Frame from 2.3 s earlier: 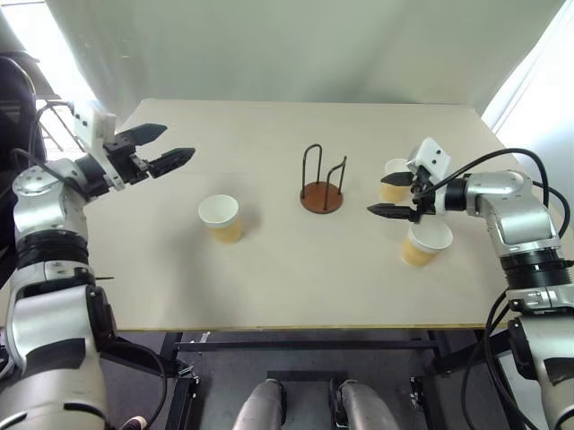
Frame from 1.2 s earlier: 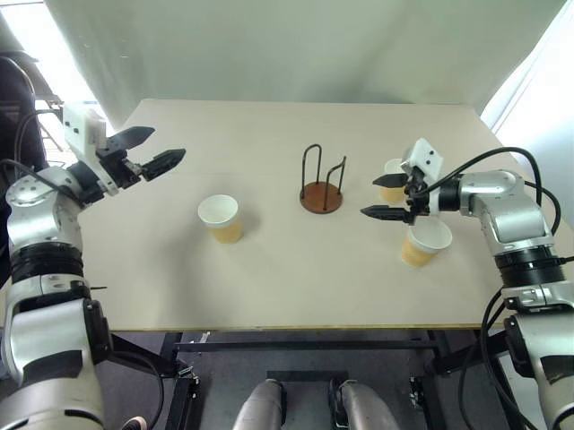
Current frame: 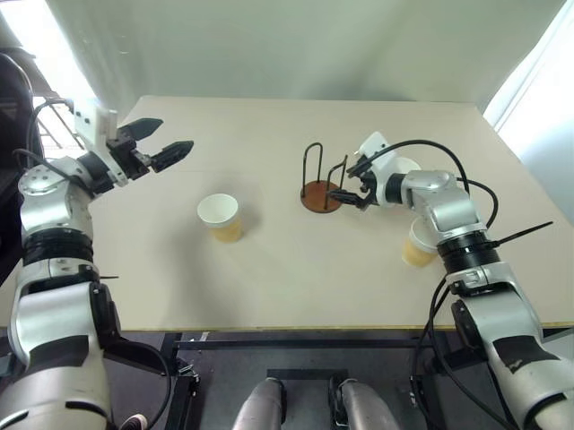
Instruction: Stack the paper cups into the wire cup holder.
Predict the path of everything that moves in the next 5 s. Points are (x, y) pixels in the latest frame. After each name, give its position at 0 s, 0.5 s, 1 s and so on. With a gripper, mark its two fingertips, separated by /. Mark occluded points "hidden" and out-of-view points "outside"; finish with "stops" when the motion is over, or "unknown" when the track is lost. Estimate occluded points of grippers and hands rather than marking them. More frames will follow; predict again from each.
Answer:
wire cup holder with wooden base: (323, 182) (322, 182) (321, 181) (320, 181) (319, 187) (318, 194) (323, 211) (318, 222) (320, 221) (324, 221) (326, 222)
left gripper: (163, 121)/(194, 142) (161, 120)/(192, 141) (160, 120)/(191, 141) (160, 119)/(190, 141) (160, 119)/(191, 141) (163, 121)/(192, 143) (171, 126)/(197, 150) (176, 131)/(201, 156) stops
right gripper: (346, 171)/(326, 193) (337, 176)/(321, 196) (325, 181)/(314, 197) (316, 185)/(309, 199) (316, 193)/(312, 201) (317, 201)/(315, 204) (328, 216)/(326, 219) (325, 228)/(324, 231) (327, 226)/(326, 229) (330, 222)/(332, 234) (335, 214)/(341, 240)

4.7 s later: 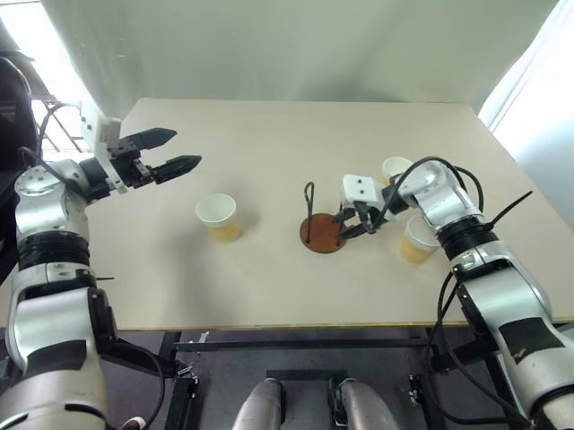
yellow and white paper cup: (396, 181) (396, 181) (396, 181) (396, 181) (396, 181) (396, 181) (398, 178) (398, 170) (392, 158) (368, 128) (358, 148)
left gripper: (178, 133)/(202, 158) (176, 131)/(201, 156) (192, 131)/(214, 155) (206, 125)/(225, 155) (228, 129)/(239, 163) (226, 128)/(238, 162) (224, 129)/(236, 163) (223, 133)/(233, 168) (221, 136)/(231, 171) (222, 145)/(234, 179) (233, 145)/(244, 179)
right gripper: (332, 220)/(335, 237) (337, 210)/(344, 241) (360, 176)/(361, 210) (380, 168)/(375, 197) (397, 170)/(397, 196) (403, 172)/(404, 200) (407, 175)/(409, 195) (407, 176)/(408, 181) (401, 165)/(403, 170) (382, 134)/(384, 140) (374, 153)/(376, 159)

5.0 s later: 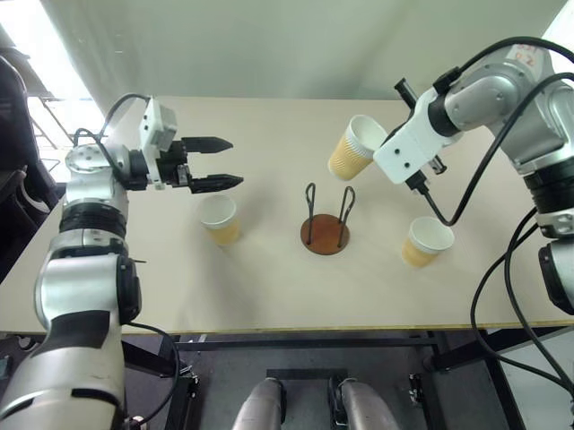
yellow and white paper cup: (358, 148) (346, 161) (342, 165) (341, 170) (341, 173) (336, 188) (327, 211) stops
left gripper: (233, 145)/(244, 179) (238, 141)/(248, 175) (237, 140)/(247, 174) (236, 140)/(246, 174) (235, 139)/(245, 174) (234, 139)/(245, 173) (225, 143)/(236, 175) (208, 151)/(220, 183) (197, 157)/(206, 193) (190, 164)/(196, 202) (194, 173)/(194, 211)
right gripper: (374, 153)/(376, 159) (365, 161)/(367, 167) (362, 165)/(364, 170) (361, 169)/(363, 175) (361, 173)/(363, 180) (353, 166)/(365, 185) (353, 153)/(371, 190) (366, 136)/(370, 179) (357, 123)/(357, 168) (363, 134)/(365, 177) (378, 148)/(381, 185)

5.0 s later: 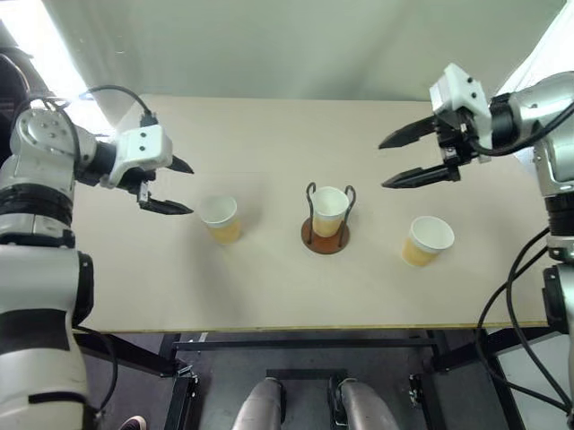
yellow and white paper cup: (221, 219) (221, 219) (221, 219) (221, 219) (221, 219) (221, 219) (222, 203) (244, 157) (286, 152) (326, 145) (337, 158)
yellow and white paper cup: (426, 241) (426, 241) (426, 241) (426, 241) (426, 241) (426, 241) (426, 241) (430, 242) (433, 243) (435, 244) (438, 244)
left gripper: (194, 173)/(194, 211) (201, 176)/(188, 217) (207, 197)/(188, 236) (211, 200)/(192, 237) (214, 203)/(196, 238) (222, 207)/(205, 241) (218, 213)/(215, 219) (239, 168)/(237, 173) (280, 163)/(278, 168) (318, 157)/(317, 163) (327, 168)/(325, 174)
right gripper: (378, 148)/(381, 185) (404, 155)/(405, 190) (402, 156)/(404, 190) (400, 158)/(403, 193) (398, 161)/(402, 195) (396, 163)/(400, 198) (398, 178)/(404, 212) (398, 183)/(404, 217) (403, 184)/(409, 218) (406, 185)/(413, 219) (407, 185)/(414, 220)

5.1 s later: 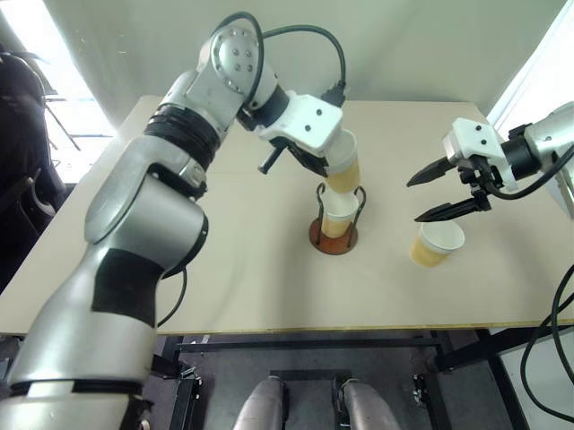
yellow and white paper cup: (339, 160) (340, 169) (341, 179) (342, 189) (341, 195) (341, 202) (341, 210) (340, 210) stops
yellow and white paper cup: (439, 244) (439, 244) (439, 244) (439, 244) (439, 244) (439, 244) (439, 244) (439, 244) (438, 243) (435, 238) (436, 221)
left gripper: (329, 170)/(326, 176) (331, 170)/(321, 184) (333, 170)/(314, 194) (335, 170)/(306, 204) (343, 168)/(315, 206) (355, 166)/(327, 205) (366, 164)/(339, 204) (332, 97)/(327, 146) (310, 110)/(305, 154) (294, 126)/(289, 169) (272, 149)/(269, 188)
right gripper: (407, 185)/(414, 220) (406, 185)/(414, 220) (406, 185)/(414, 220) (405, 185)/(413, 220) (410, 186)/(418, 221) (416, 186)/(423, 221) (422, 186)/(429, 221) (450, 213)/(458, 247) (451, 227)/(464, 260) (438, 233)/(452, 261) (444, 224)/(451, 237)

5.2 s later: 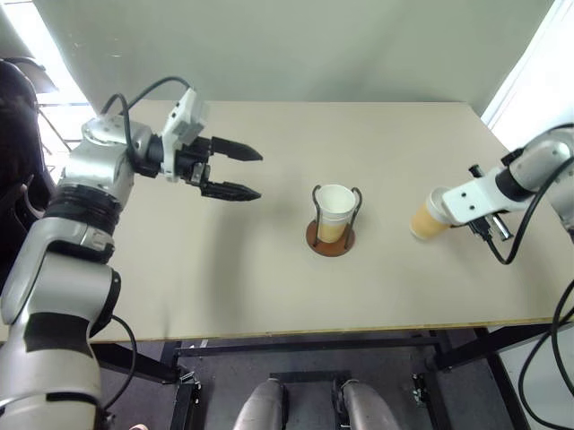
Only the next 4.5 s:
wire cup holder with wooden base: (334, 225) (334, 225) (334, 225) (330, 226) (317, 228) (311, 229) stops
yellow and white paper cup: (335, 219) (335, 219) (335, 219) (330, 219) (317, 222) (310, 223) stops
yellow and white paper cup: (335, 211) (335, 211) (335, 211) (331, 212) (318, 214) (311, 215) stops
yellow and white paper cup: (436, 214) (414, 191) (391, 172) (370, 160) (351, 161) (341, 155) (334, 157) (325, 169) (323, 180) (309, 209)
left gripper: (263, 159)/(261, 195) (263, 170)/(262, 206) (266, 178)/(265, 212) (266, 173)/(266, 209) (265, 162)/(264, 199) (267, 161)/(265, 199) (264, 163)/(262, 202) (257, 165)/(256, 204) stops
right gripper: (447, 220)/(450, 227) (425, 198)/(429, 205) (403, 180)/(406, 186) (383, 168)/(387, 175) (363, 168)/(366, 175) (352, 162)/(356, 168) (346, 165)/(350, 172) (338, 178)/(342, 185) (335, 188)/(339, 195) (319, 186)/(346, 213)

